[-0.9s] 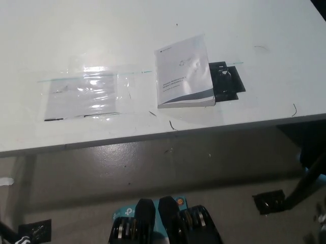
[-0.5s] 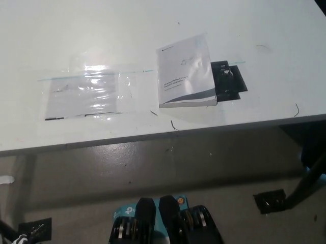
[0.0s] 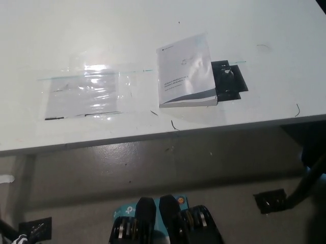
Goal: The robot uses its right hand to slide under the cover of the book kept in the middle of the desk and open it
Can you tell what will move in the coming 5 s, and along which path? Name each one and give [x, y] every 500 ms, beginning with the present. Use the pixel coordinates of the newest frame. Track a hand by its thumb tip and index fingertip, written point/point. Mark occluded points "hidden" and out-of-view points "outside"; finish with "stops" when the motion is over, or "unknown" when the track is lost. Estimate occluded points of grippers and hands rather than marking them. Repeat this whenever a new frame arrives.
white paperback book: [186, 73] [186, 73] [186, 73] [186, 73] [186, 73] [186, 72] [185, 72] [185, 70] [181, 70] [167, 71] [161, 74]
right black robot hand: outside [283, 51]/[306, 55] [248, 60]/[273, 61] [229, 68]/[257, 70] [223, 72]/[249, 66] [206, 66]/[231, 60] [187, 69]/[214, 65] [172, 71]/[200, 69] [151, 64]/[173, 52] [127, 72]/[149, 50] [133, 93]/[152, 67]
left black robot hand: [43, 225]/[45, 231] [43, 225]/[45, 231] [43, 226]/[45, 232] outside outside outside [42, 226]/[45, 231] [42, 226]/[46, 231] [41, 224]/[46, 230] [35, 218]/[48, 224] [42, 208]/[51, 210]

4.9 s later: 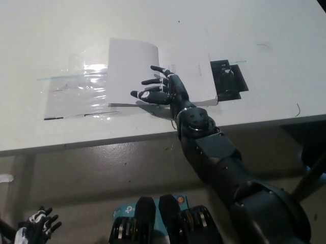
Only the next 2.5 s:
right black robot hand: [132, 94]/[152, 67] [133, 89]/[155, 65] [152, 57]/[180, 43] [239, 68]/[265, 60] outside [301, 205]/[315, 212]
left black robot hand: [42, 208]/[51, 209] [41, 209]/[51, 211] [40, 215]/[50, 218] [41, 224]/[49, 228] outside [40, 222]/[49, 226]

